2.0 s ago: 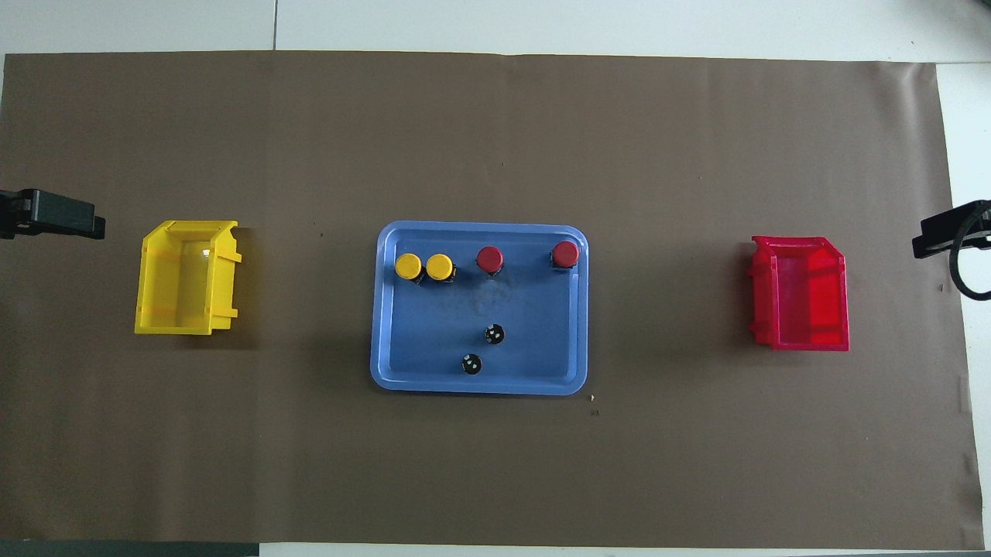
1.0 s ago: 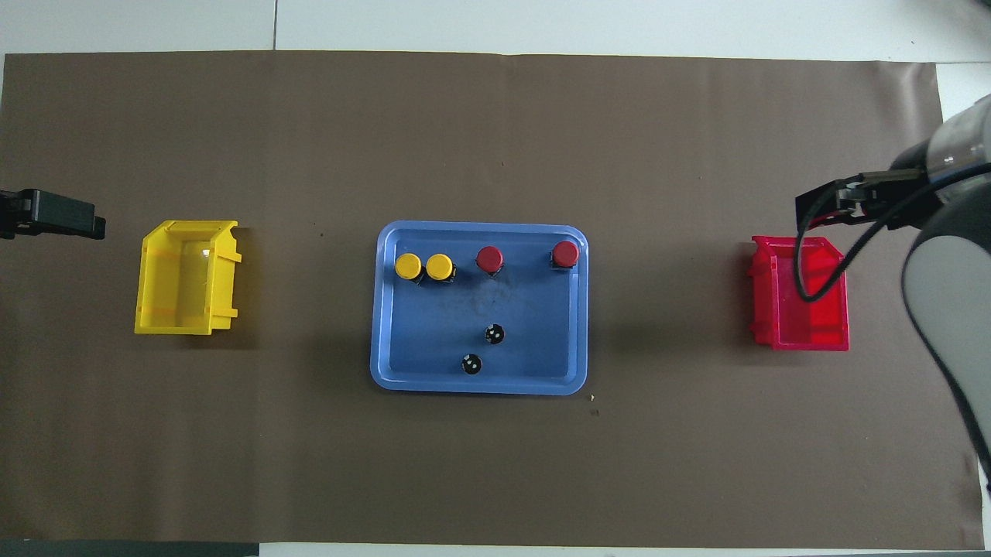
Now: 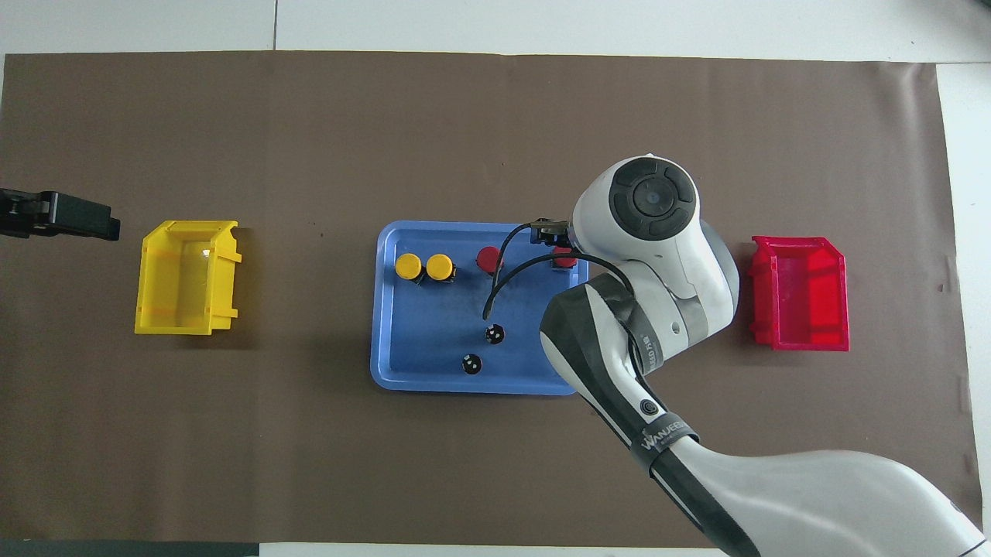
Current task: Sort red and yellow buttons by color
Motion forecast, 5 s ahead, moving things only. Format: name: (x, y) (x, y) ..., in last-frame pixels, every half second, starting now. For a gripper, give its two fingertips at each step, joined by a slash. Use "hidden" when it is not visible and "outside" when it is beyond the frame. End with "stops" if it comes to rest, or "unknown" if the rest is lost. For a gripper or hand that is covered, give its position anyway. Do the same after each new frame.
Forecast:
red button: (565, 255) (565, 255) hidden (736, 231) (787, 269) (808, 293) (804, 308) stops
yellow button: (409, 268) (409, 268) (409, 268) (409, 268) (409, 268) (409, 268) (409, 268) (409, 268) (409, 268) (383, 262) (289, 258)
robot's left gripper: (108, 229)/(23, 227) (108, 234)/(27, 235) (262, 236)/(198, 241) (396, 255)/(344, 261) (415, 252)/(373, 257) (417, 255)/(376, 260) (417, 257)/(378, 261) (423, 261)/(384, 266) (420, 264)/(394, 267) (409, 261)/(383, 265) (215, 230)/(183, 232)
robot's right gripper: (607, 242)/(549, 238) (591, 249)/(547, 246) (581, 252)/(550, 251) (639, 225)/(611, 225) (835, 255)/(806, 257) (836, 283)/(809, 286) (818, 301)/(792, 304) (823, 309)/(798, 312) (822, 309)/(795, 313) (850, 291)/(805, 297) (715, 228)/(643, 224)

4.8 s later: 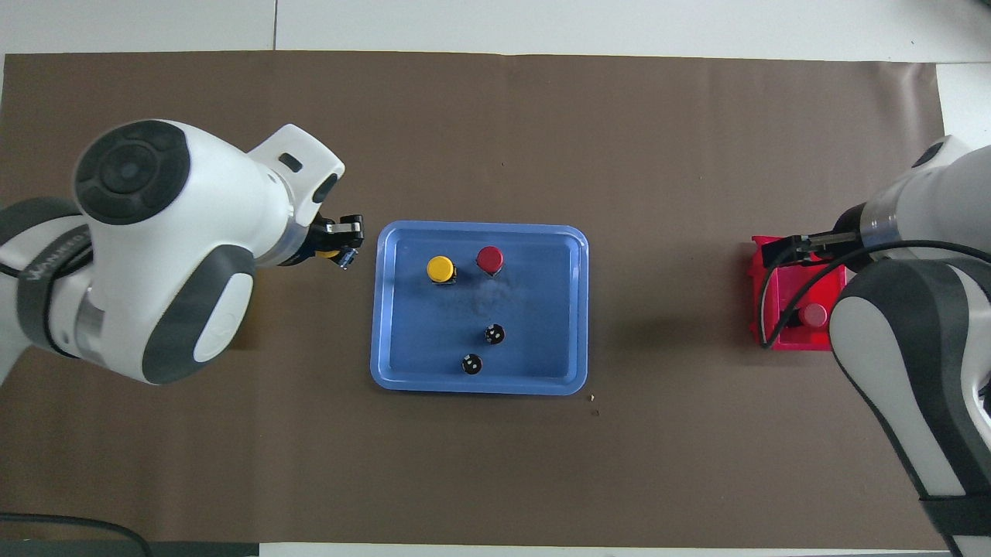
red button: (489, 260) hidden hidden hidden hidden hidden hidden hidden (784, 226) (802, 249) (798, 261)
yellow button: (336, 252) (233, 264) (172, 282) (183, 296) (183, 292) (183, 292) (183, 292) hidden (183, 292) stops
robot's left gripper: (332, 240)/(301, 244) (152, 245)/(122, 246) (176, 278)/(149, 280) (188, 290)/(159, 291) (179, 276)/(139, 277) (133, 217)/(49, 209) (350, 210)/(285, 211) (454, 245)/(396, 248) (462, 263)/(409, 266) (462, 261)/(411, 264) (444, 258)/(419, 261)
robot's right gripper: (830, 251)/(760, 256) (594, 233)/(527, 224) (521, 258)/(466, 253) (522, 265)/(472, 262) (520, 263)/(473, 260) (515, 260)/(477, 258) (510, 258)/(485, 257) (679, 202)/(649, 202) (828, 215)/(798, 217) (836, 243)/(809, 247) (818, 255)/(792, 260)

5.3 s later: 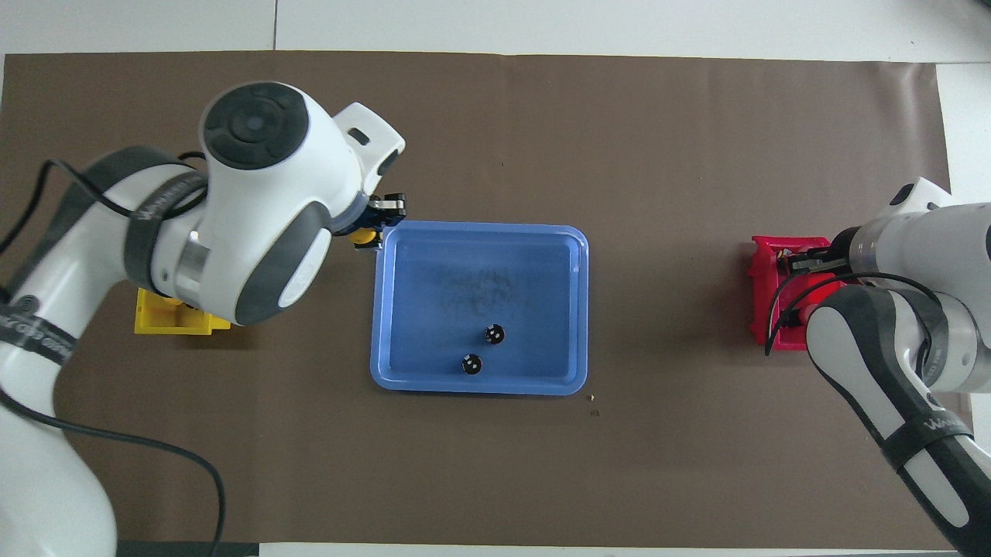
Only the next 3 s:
yellow button: (369, 235) (156, 205) (177, 227) (164, 239) (179, 252) stops
robot's left gripper: (373, 222)/(344, 225) (154, 192)/(122, 193) (179, 215)/(150, 214) (165, 227)/(137, 225) (180, 245)/(154, 243) (182, 240)/(141, 239) (159, 208)/(93, 205)
robot's right gripper: (812, 256)/(787, 261) (810, 260)/(782, 266) (870, 247)/(807, 261) outside/(926, 269) outside/(939, 265) outside/(937, 264) outside/(929, 261)

